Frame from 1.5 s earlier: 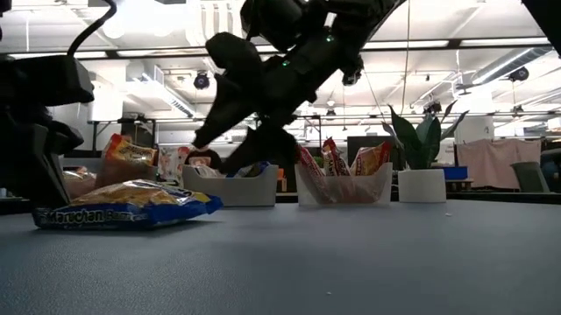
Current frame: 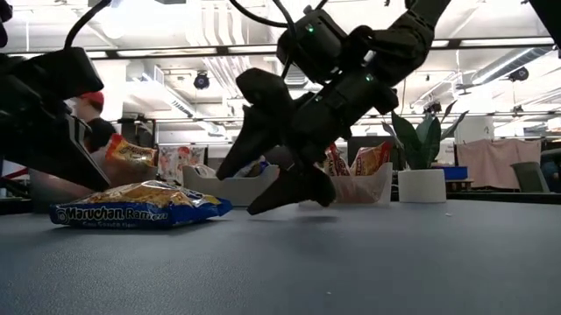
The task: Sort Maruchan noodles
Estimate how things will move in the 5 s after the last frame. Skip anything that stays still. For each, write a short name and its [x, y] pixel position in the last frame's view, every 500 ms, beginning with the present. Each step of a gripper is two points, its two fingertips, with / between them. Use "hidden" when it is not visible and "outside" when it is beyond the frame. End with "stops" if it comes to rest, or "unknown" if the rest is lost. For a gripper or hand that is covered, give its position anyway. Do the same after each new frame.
blue Maruchan soy sauce ramen packet: [138, 206] [137, 204] [136, 202] [135, 202] [134, 204] [132, 203] [129, 202] [141, 197] [156, 189] [167, 181] [162, 177]
robot's left gripper: [104, 186]/[104, 186] [102, 197]/[102, 197] [99, 202]/[99, 202] [100, 201]/[100, 201] [102, 198]/[102, 198] [107, 194]/[107, 194] [108, 191]/[108, 191] [116, 172]/[115, 171] [131, 120]/[130, 122] [140, 86]/[132, 77] [156, 119]/[151, 113]
robot's right gripper: [218, 177]/[246, 210] [222, 178]/[249, 212] [216, 167]/[241, 202] [185, 177]/[210, 215] [163, 174]/[190, 209] [169, 179]/[187, 202] [176, 189]/[182, 195] [186, 176]/[187, 177] [203, 168]/[204, 168] [206, 155]/[206, 154] [202, 146]/[202, 146]

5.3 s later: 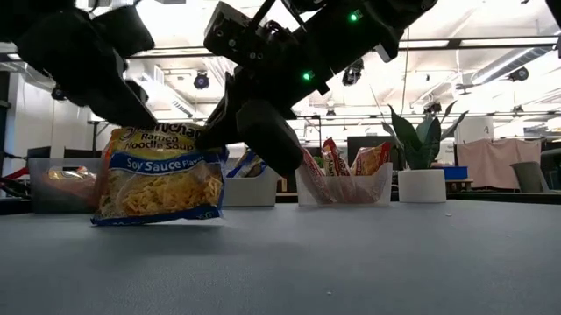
blue Maruchan soy sauce ramen packet: [161, 174] [161, 173] [164, 173] [167, 173] [169, 175] [172, 174] [184, 159] [202, 136] [209, 122] [218, 138] [227, 156]
robot's left gripper: [163, 135]/[154, 125] [163, 152]/[153, 146] [163, 150]/[158, 147] [163, 149]/[159, 146] [163, 157]/[160, 154] [163, 156]/[160, 154] [174, 140]/[173, 138] [199, 104]/[200, 102] [207, 81]/[210, 81] [213, 124]/[215, 124] [230, 136]/[237, 136]
robot's right gripper: [198, 141]/[199, 140] [196, 137]/[196, 136] [196, 137]/[196, 136] [198, 137]/[199, 135] [198, 137]/[199, 133] [196, 132]/[203, 120] [260, 82]/[264, 79] [307, 57]/[312, 62] [316, 65]/[324, 63] [325, 77]/[333, 72] [326, 80]/[334, 75]

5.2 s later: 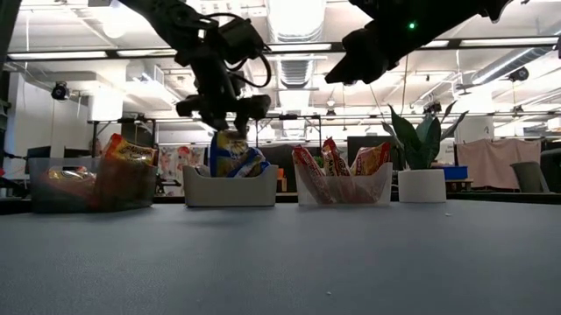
robot's left gripper: [231, 136]/[243, 136] [240, 138]/[256, 137] [242, 151]/[258, 151] [235, 154]/[251, 155] [242, 134]/[257, 135] [242, 148]/[256, 151] [243, 135]/[257, 139] [216, 92]/[227, 89] [61, 95]/[73, 79] outside outside

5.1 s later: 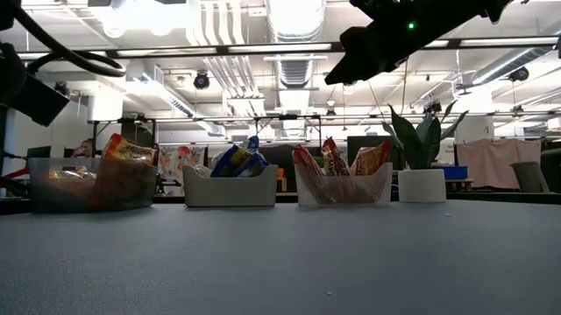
orange Maruchan ramen packet: hidden hidden [114, 124] [127, 75] [110, 92] [106, 121] [107, 145] [103, 156] [102, 157] [100, 160] [97, 167]
robot's left gripper: outside [5, 192]/[5, 192] [133, 97]/[133, 97] [137, 45]/[137, 45] [119, 75]/[119, 75] [126, 103]/[126, 103] [132, 130]/[132, 130] [129, 131]/[128, 135] [142, 102]/[146, 106] [135, 142]/[135, 142] [123, 160]/[123, 160]

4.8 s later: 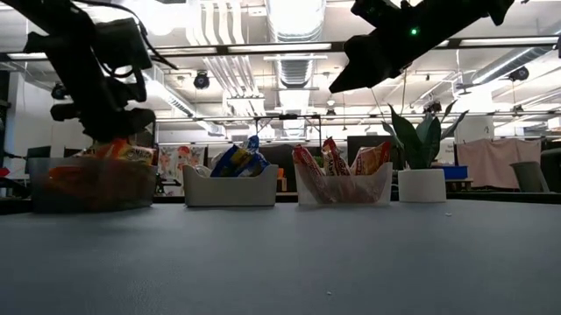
robot's left gripper: [126, 158]/[127, 158] [121, 165]/[121, 165] [163, 104]/[163, 104] [156, 53]/[156, 53] [137, 64]/[137, 64] [127, 63]/[127, 63] [128, 69]/[128, 69] [129, 69]/[129, 69] stops
robot's right gripper: [331, 91]/[340, 87] [331, 91]/[340, 87] [331, 91]/[340, 88] [330, 93]/[334, 92] [370, 69]/[370, 75] [409, 54]/[406, 62] [428, 55]/[424, 65] [438, 56]/[431, 66] [436, 79]/[430, 83] [437, 89]/[431, 92] [437, 89]/[431, 93]

